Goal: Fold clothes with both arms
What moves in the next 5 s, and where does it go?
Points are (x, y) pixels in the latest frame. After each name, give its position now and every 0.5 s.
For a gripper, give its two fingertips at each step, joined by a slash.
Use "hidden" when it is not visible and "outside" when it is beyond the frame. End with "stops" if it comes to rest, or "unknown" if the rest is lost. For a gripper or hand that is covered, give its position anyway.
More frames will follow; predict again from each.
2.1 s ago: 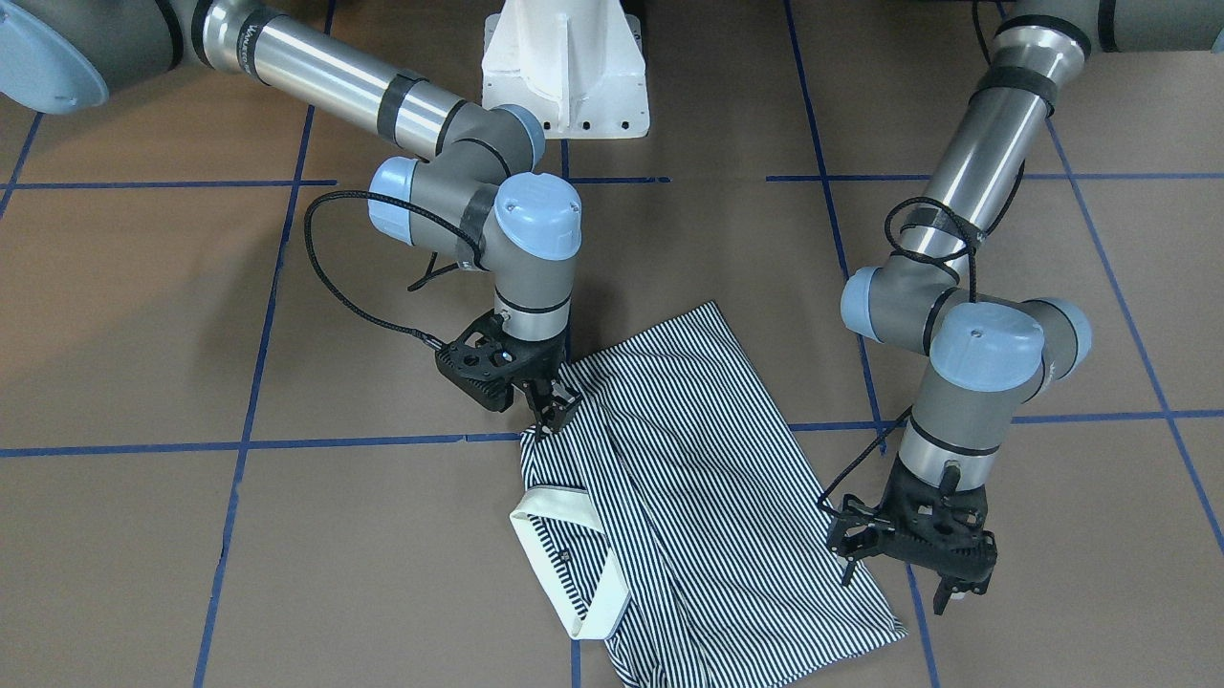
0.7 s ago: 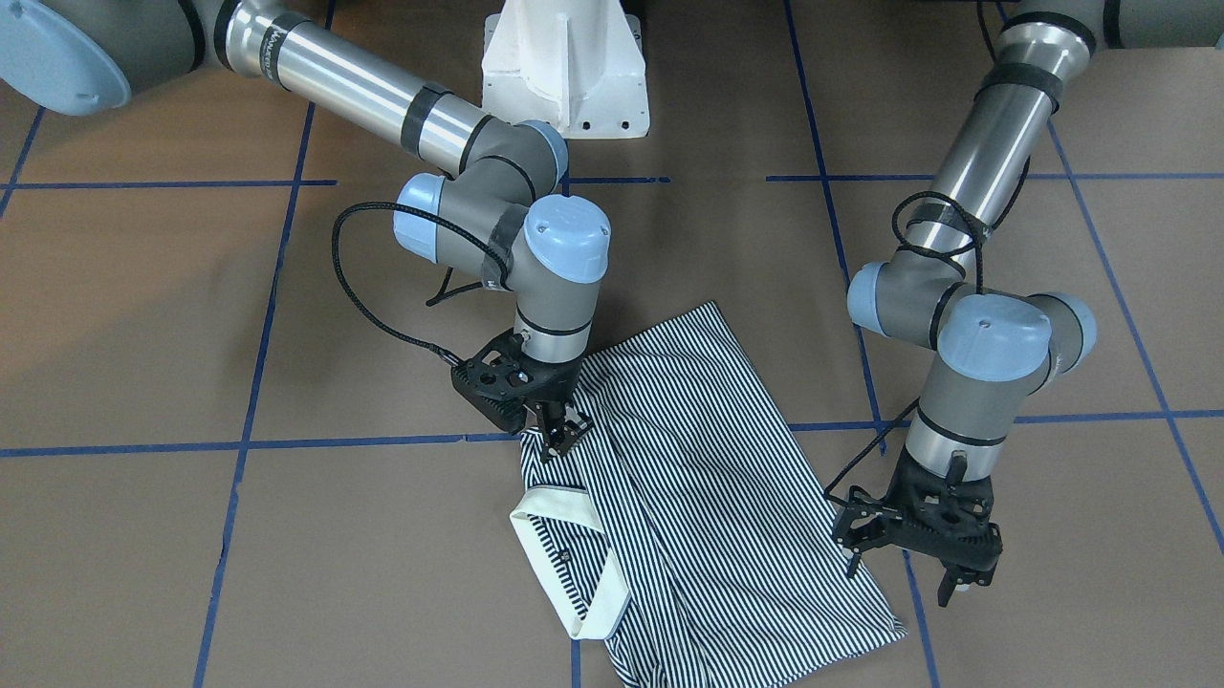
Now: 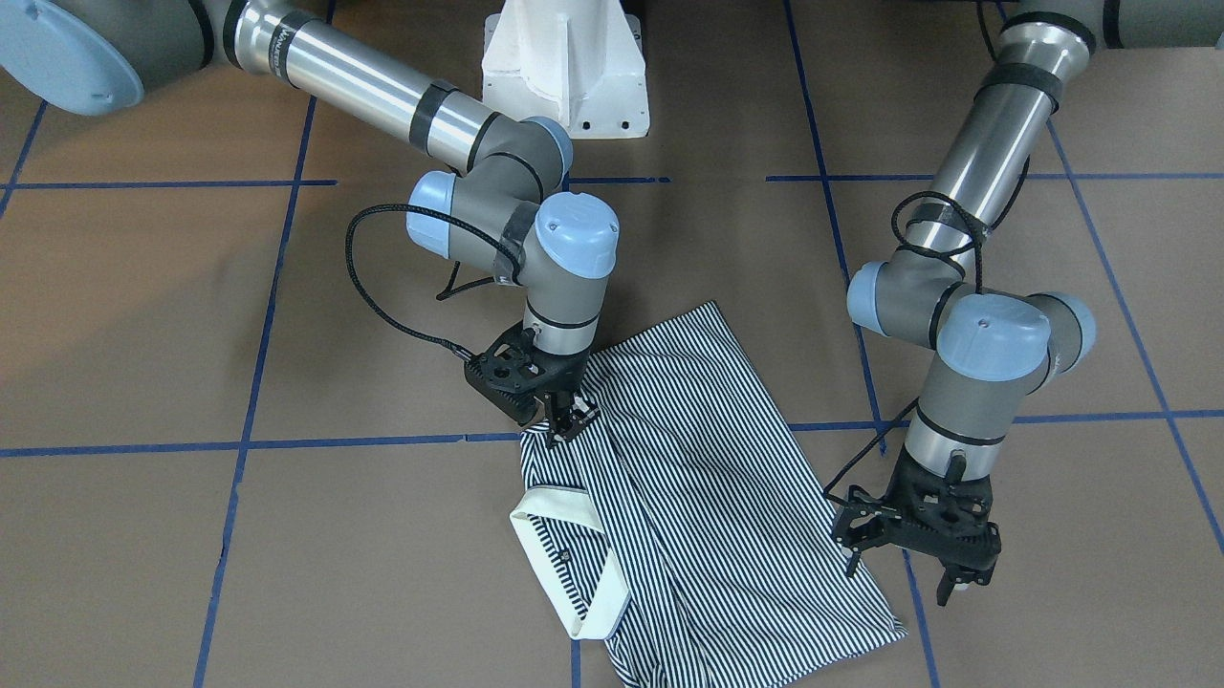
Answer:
striped shirt with white collar: (690, 520) (655, 488) (619, 456) (585, 426) (578, 413) stops
robot's left gripper: (936, 601)/(852, 574) (936, 600)/(852, 573) (930, 593)/(847, 565) (926, 591)/(844, 564) (924, 591)/(842, 563) (909, 582)/(828, 556) (908, 579)/(828, 552) stops
robot's right gripper: (553, 444)/(526, 422) (539, 432)/(534, 429) (496, 391)/(495, 390) (466, 304)/(465, 303) (468, 276)/(450, 268) (485, 241)/(421, 223) (535, 258)/(475, 250) (527, 263)/(490, 263) (520, 266)/(487, 268) (501, 268)/(485, 269) (474, 264)/(467, 264)

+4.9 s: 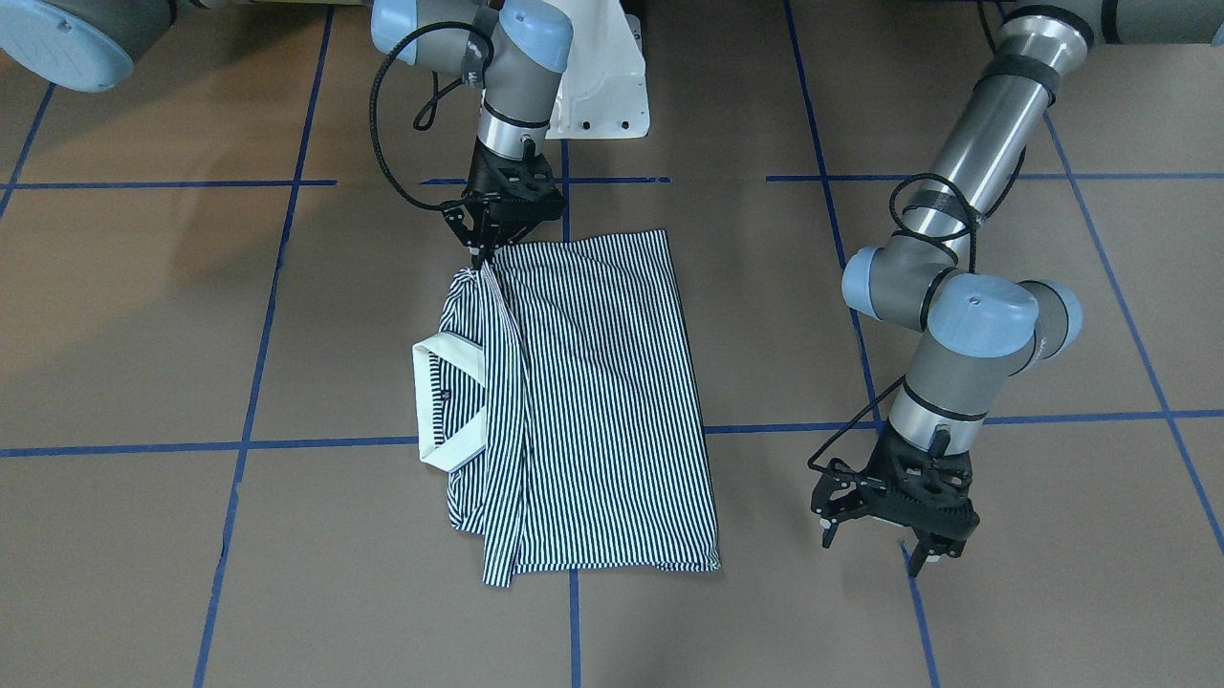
robot's left gripper: (907, 572)/(828, 545) (905, 571)/(825, 544) (904, 568)/(825, 541) (906, 564)/(828, 537) (909, 562)/(831, 536) (909, 561)/(831, 535) (909, 561)/(831, 535) (909, 562)/(831, 535) (908, 562)/(830, 535) (906, 561)/(828, 534) (883, 547)/(806, 518)
robot's right gripper: (486, 267)/(476, 267) (444, 262)/(430, 262) (446, 254)/(428, 254) (480, 267)/(460, 269) (495, 286)/(474, 289) (492, 288)/(472, 290) (489, 289)/(474, 291) (482, 289)/(482, 289) (455, 279)/(455, 279) (440, 267)/(439, 267) (469, 261)/(420, 260)

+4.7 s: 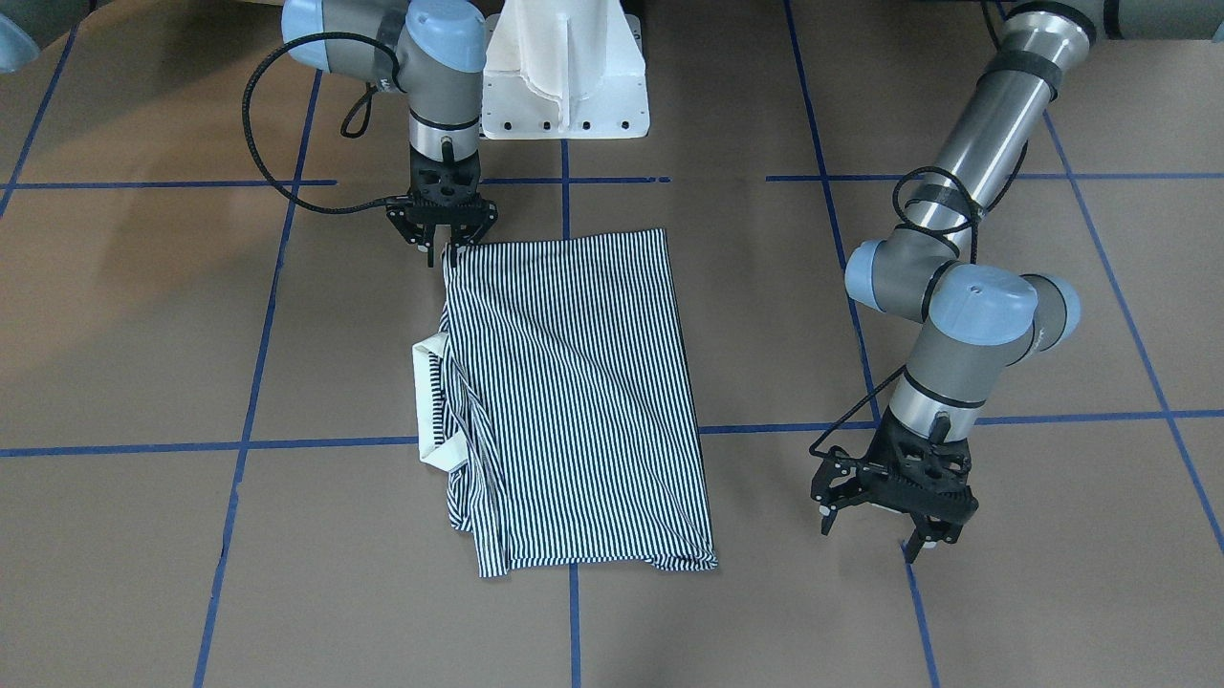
robot's left gripper: (903, 558)/(826, 532) (858, 515)/(784, 486) (768, 366)/(706, 336) (694, 265)/(642, 249) (673, 244)/(641, 242) (667, 240)/(638, 239) (663, 240)/(637, 239) (649, 241)/(648, 241) stops
robot's right gripper: (450, 264)/(436, 264) (483, 255)/(418, 256) (494, 232)/(425, 234) (484, 231)/(420, 235) (481, 233)/(418, 237) (476, 237)/(414, 239) (476, 237)/(413, 240) (476, 238)/(414, 240) (474, 253)/(437, 241) (487, 275)/(455, 257) (490, 282)/(458, 262)

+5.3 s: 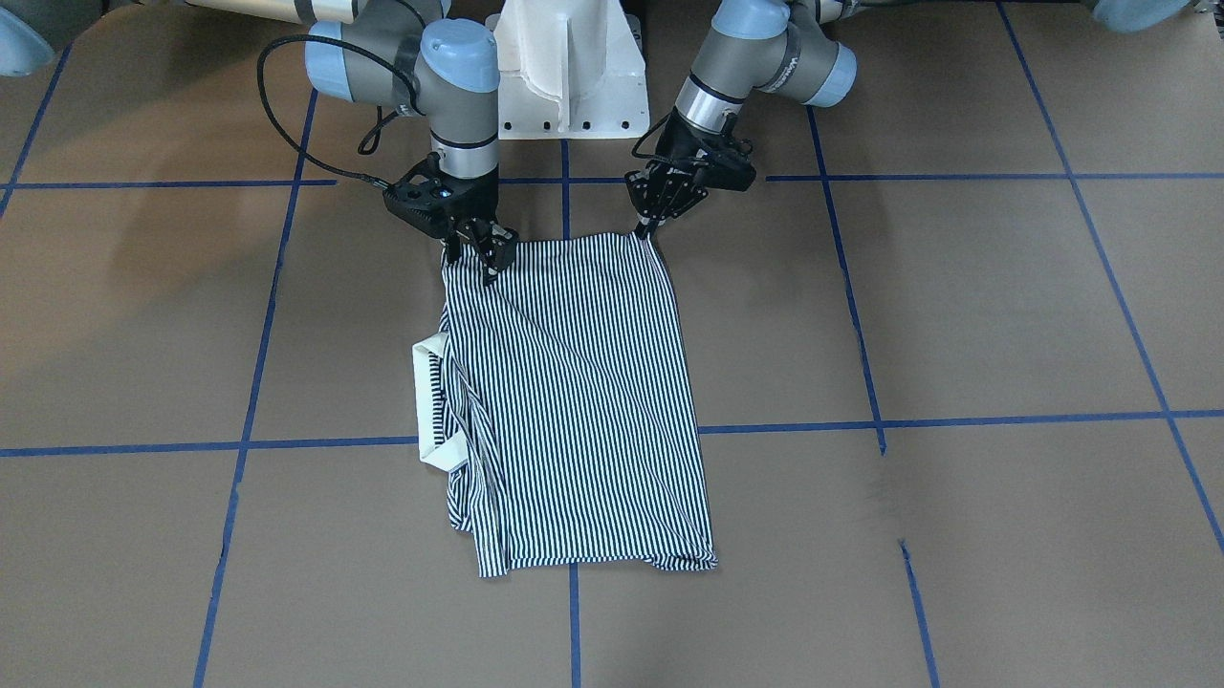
striped shirt with white collar: (570, 403) (569, 398) (561, 356) (553, 313) (551, 292) (555, 296) (555, 322) (555, 348) stops
robot's left gripper: (641, 238)/(640, 238) (641, 238)/(640, 238) (636, 235)/(636, 235) (631, 178)/(630, 178) (642, 98)/(641, 97) (648, 177)/(647, 177) (664, 283)/(662, 283) (674, 389)/(672, 390) (681, 408)/(675, 408) (718, 412)/(659, 399) (731, 412)/(660, 394)
robot's right gripper: (490, 282)/(457, 261) (482, 280)/(464, 268) (475, 275)/(472, 273) (476, 208)/(474, 207) (471, 150)/(469, 149) (472, 212)/(470, 211) (481, 303)/(478, 302) (482, 363)/(479, 361) (478, 375)/(472, 372) (509, 382)/(458, 361) (552, 334)/(486, 320)

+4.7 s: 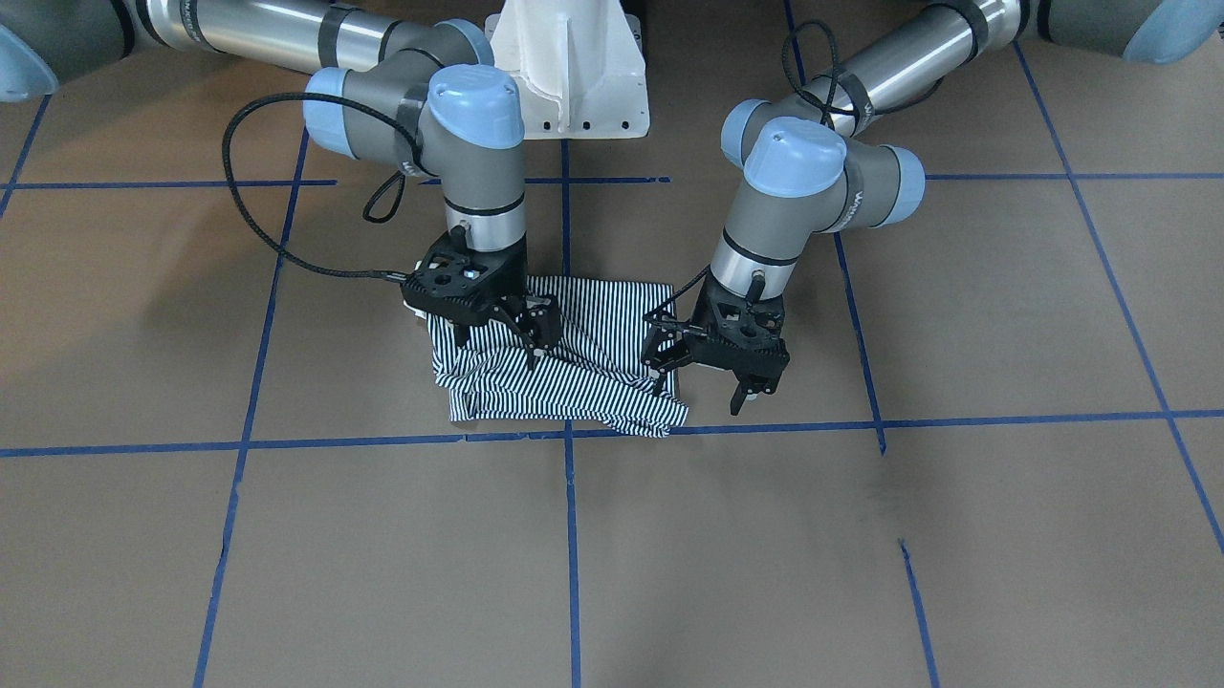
robot's left gripper: (729, 411)/(658, 394) (729, 412)/(658, 394) (728, 412)/(657, 393) (727, 411)/(656, 392) (722, 408)/(653, 389) (680, 374)/(614, 357) (673, 365)/(609, 353) (695, 430)/(627, 424) (781, 509)/(704, 498) (796, 472)/(720, 447) (894, 409)/(816, 372)
robot's right gripper: (532, 364)/(468, 344) (553, 325)/(488, 313) (537, 351)/(472, 339) (513, 409)/(445, 391) (454, 484)/(379, 461) (437, 488)/(358, 467) (428, 482)/(348, 462) (422, 482)/(343, 461) (412, 480)/(334, 459) (360, 457)/(280, 441) (148, 399)/(60, 392)

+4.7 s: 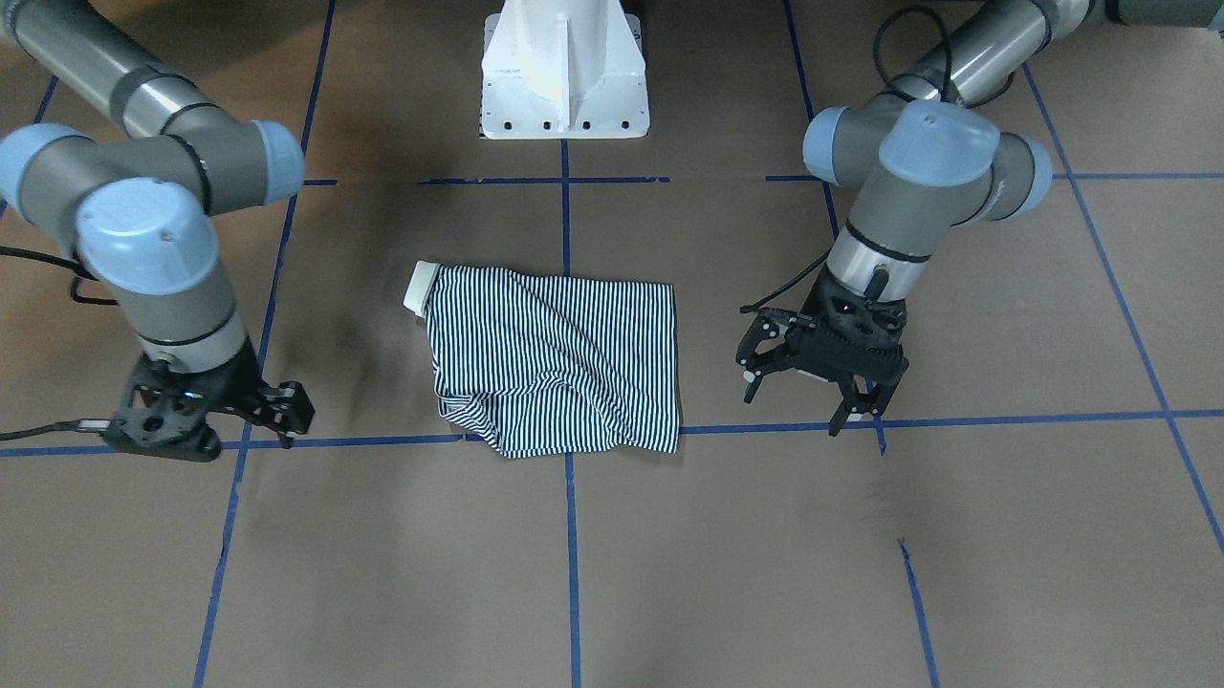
robot's left gripper: (829, 434)/(752, 404) (930, 401)/(852, 365) (1075, 386)/(995, 364) outside/(1174, 308) outside outside outside outside outside stops
robot's right gripper: (289, 440)/(206, 430) (34, 366)/outside outside outside outside outside stops

